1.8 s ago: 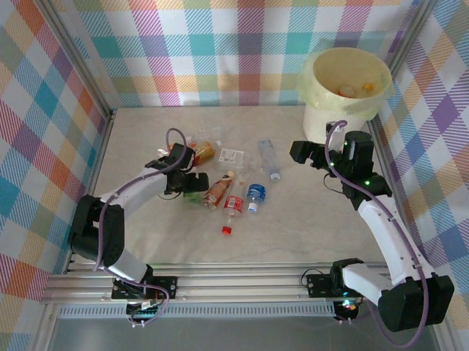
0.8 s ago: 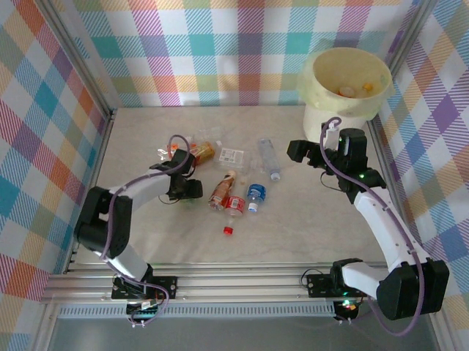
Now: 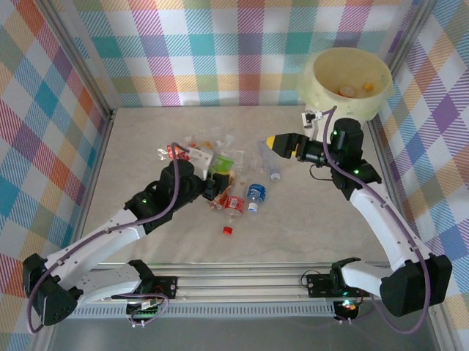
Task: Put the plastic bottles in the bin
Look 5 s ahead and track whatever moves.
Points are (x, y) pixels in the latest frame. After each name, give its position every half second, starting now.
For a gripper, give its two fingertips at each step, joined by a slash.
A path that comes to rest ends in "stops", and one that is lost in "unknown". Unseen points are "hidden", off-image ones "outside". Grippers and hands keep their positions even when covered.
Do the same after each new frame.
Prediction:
green-label plastic bottle: (222, 158) (237, 152) (244, 150) (251, 145) (268, 135) (284, 122) (297, 91) (323, 61) (347, 54) hidden hidden
robot's left gripper: (213, 167)/(226, 173) (234, 158)/(246, 168) (234, 155)/(247, 164) (213, 150)/(239, 166) (148, 161)/(177, 153) (147, 185)/(171, 171) (146, 187)/(169, 172) (146, 190)/(169, 175) (143, 197)/(165, 180) (142, 199)/(164, 183) (153, 196)/(174, 181)
robot's right gripper: (268, 141)/(279, 142) (244, 154)/(253, 152) (234, 157)/(242, 155) (239, 151)/(246, 148) (266, 135)/(272, 134) (277, 133)/(282, 126) (281, 109)/(287, 98) (317, 56)/(330, 56) (340, 57)/(351, 64) (330, 57)/(344, 67) (325, 58)/(339, 69)

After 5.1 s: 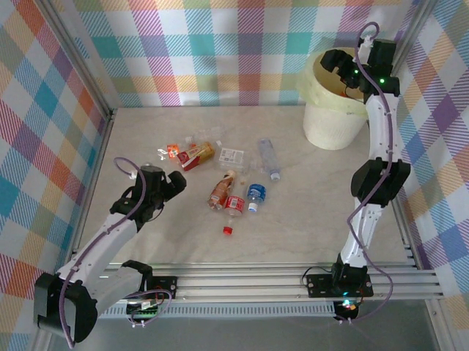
brown coffee bottle: (221, 191) (221, 191) (221, 191) (219, 190) (221, 189) (226, 176) (231, 163) (239, 157) (245, 157) stops
robot's left gripper: (156, 193)/(178, 179) (174, 191)/(194, 179) (197, 195)/(218, 193) (209, 191)/(226, 192) (205, 199)/(221, 202) (210, 197)/(223, 198) (227, 178)/(235, 177) (242, 174)/(247, 175) (248, 177)/(252, 180) stops
robot's right gripper: (323, 59)/(338, 70) (319, 72)/(334, 83) (298, 117)/(312, 125) (292, 141)/(304, 152) (289, 144)/(302, 155) (286, 143)/(299, 153) (272, 152)/(283, 155) (261, 157)/(269, 157) (247, 160)/(254, 158) (241, 160)/(247, 158) (243, 159)/(248, 158)

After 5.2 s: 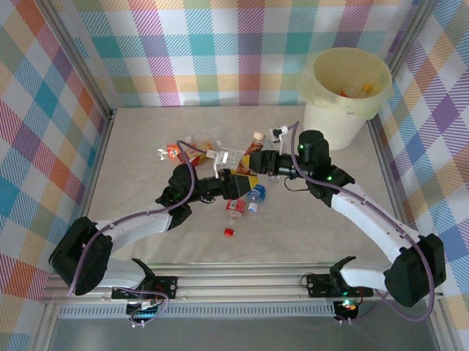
brown coffee bottle: (248, 157) (271, 140) (297, 114) (329, 77) (350, 58) (342, 75) (331, 87) (331, 87) hidden (331, 87) (331, 87)
robot's left gripper: (251, 175)/(257, 180) (222, 172)/(239, 170) (188, 186)/(210, 176) (182, 189)/(205, 178) (181, 191)/(204, 180) (181, 194)/(204, 184) (180, 195)/(204, 184) (180, 192)/(204, 181) (176, 182)/(199, 169) (169, 168)/(192, 157) (179, 147)/(201, 140)
robot's right gripper: (245, 159)/(251, 158) (260, 146)/(269, 147) (296, 102)/(305, 106) (334, 49)/(343, 56) (346, 53)/(355, 63) (355, 51)/(366, 66) (352, 53)/(368, 71) (342, 50)/(362, 66) (322, 73)/(343, 82) (281, 128)/(299, 128) (281, 138)/(299, 136)

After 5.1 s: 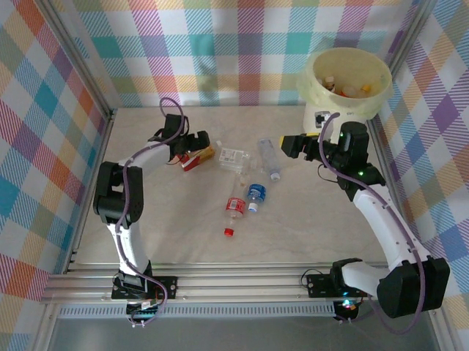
red and gold tea bottle: (199, 156) (199, 160) (199, 159) (200, 160) (202, 161) (202, 161) (202, 161) (203, 158) (216, 154) (236, 150) (252, 146)
robot's left gripper: (182, 146)/(203, 140) (185, 156)/(206, 152) (180, 158)/(204, 157) (182, 161)/(205, 161) (190, 164)/(213, 165) (186, 167)/(207, 172) (188, 168)/(205, 173) (187, 173)/(201, 177) (210, 166)/(225, 171) (230, 164)/(245, 173) (238, 160)/(251, 170)
robot's right gripper: (282, 138)/(300, 136) (281, 138)/(300, 138) (280, 139)/(298, 140) (280, 139)/(298, 140) (280, 139)/(298, 140) (280, 140)/(298, 141) (280, 141)/(298, 142) (280, 142)/(297, 143) (275, 142)/(288, 149) (256, 150)/(265, 149) (240, 153)/(250, 147)

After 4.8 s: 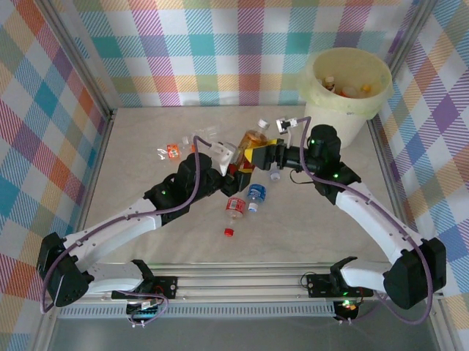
red and gold tea bottle: (248, 148) (257, 143) (265, 138) (273, 132) (309, 97) (345, 63) (350, 69) (349, 80) (348, 84) (347, 87) (347, 88)
robot's left gripper: (236, 161)/(250, 171) (237, 159)/(251, 169) (235, 158)/(252, 169) (219, 156)/(245, 168) (209, 159)/(236, 168) (202, 163)/(229, 171) (204, 166)/(231, 173) (204, 166)/(231, 172) (203, 167)/(230, 173) (200, 166)/(227, 170) (191, 168)/(218, 168)
robot's right gripper: (246, 152)/(256, 147) (240, 148)/(249, 144) (240, 148)/(248, 144) (268, 127)/(279, 128) (319, 70)/(333, 73) (346, 46)/(360, 51) (353, 57)/(370, 60) (358, 55)/(380, 56) (350, 62)/(377, 65) (347, 57)/(378, 61) (322, 85)/(348, 88)

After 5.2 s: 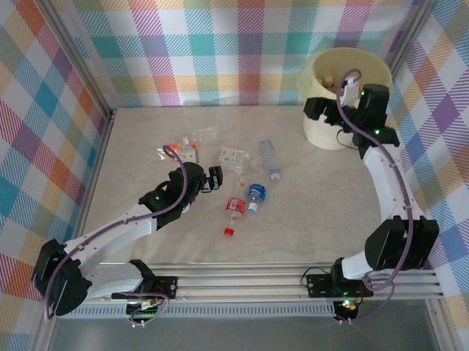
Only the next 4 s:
clear bluish bottle with white cap: (269, 159) (269, 159) (269, 159) (270, 159) (272, 161) (276, 154) (275, 146) (293, 114) (317, 76)
red-label cola bottle: (236, 205) (236, 205) (236, 205) (236, 205) (236, 205) (231, 204) (224, 202) stops
robot's left gripper: (187, 170)/(214, 168) (191, 173)/(217, 168) (212, 172)/(236, 175) (214, 171)/(237, 176) (214, 171)/(237, 176) (220, 173)/(242, 179) (230, 172)/(250, 178) (235, 172)/(253, 177) (228, 170)/(248, 174)
robot's right gripper: (305, 103)/(326, 106) (258, 141)/(278, 139) (259, 146)/(279, 144) (259, 149)/(275, 147) (260, 150)/(272, 148) (263, 139)/(274, 138) (262, 127)/(273, 127) (273, 93)/(285, 94) (329, 41)/(341, 46)

